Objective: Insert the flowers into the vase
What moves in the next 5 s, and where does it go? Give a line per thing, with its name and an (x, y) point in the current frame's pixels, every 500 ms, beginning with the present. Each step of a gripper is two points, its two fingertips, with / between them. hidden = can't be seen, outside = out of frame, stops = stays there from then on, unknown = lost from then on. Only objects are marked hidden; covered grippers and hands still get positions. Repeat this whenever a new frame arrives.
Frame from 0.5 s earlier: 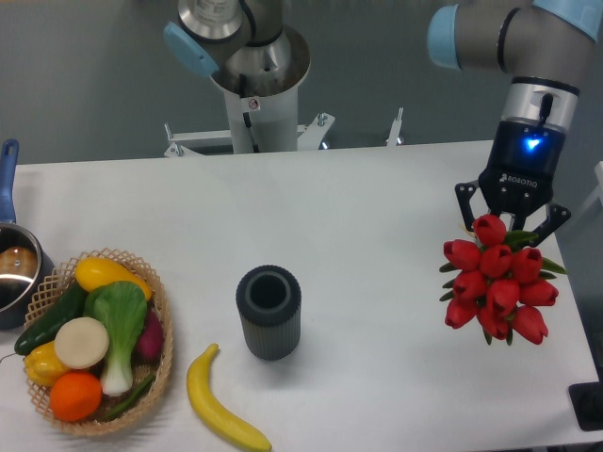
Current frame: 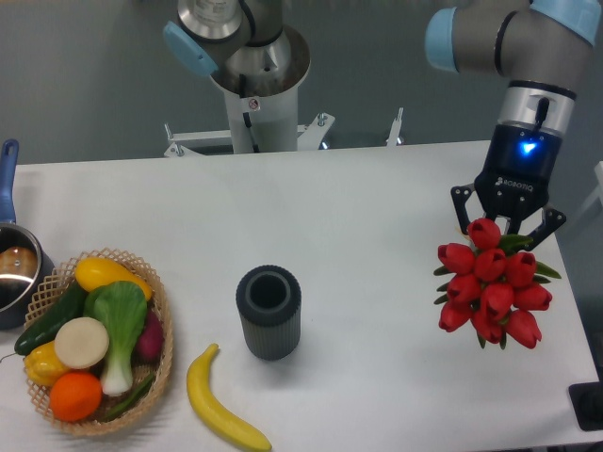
red tulip bouquet: (495, 282) (437, 271) (379, 259) (313, 228) (261, 195) (241, 193) (250, 211) (264, 238) (274, 251) (276, 260) (276, 270)
gripper: (494, 276)/(477, 272) (483, 282)/(466, 277) (418, 286)/(401, 277) (318, 269)/(304, 256) (266, 235)/(254, 222) (242, 239)/(231, 225) (251, 247)/(240, 234) (262, 273)/(252, 260) (275, 279)/(264, 266) (275, 286)/(264, 274) (277, 296)/(265, 282)

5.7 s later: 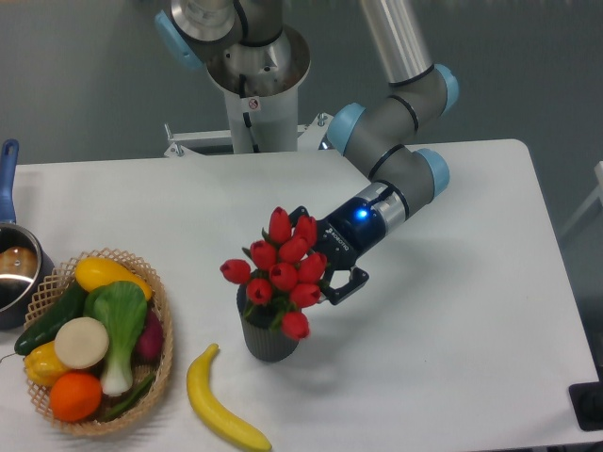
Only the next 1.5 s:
gripper: (299, 304)/(265, 266) (317, 301)/(274, 257) (363, 289)/(314, 252) (465, 271)/(408, 246)

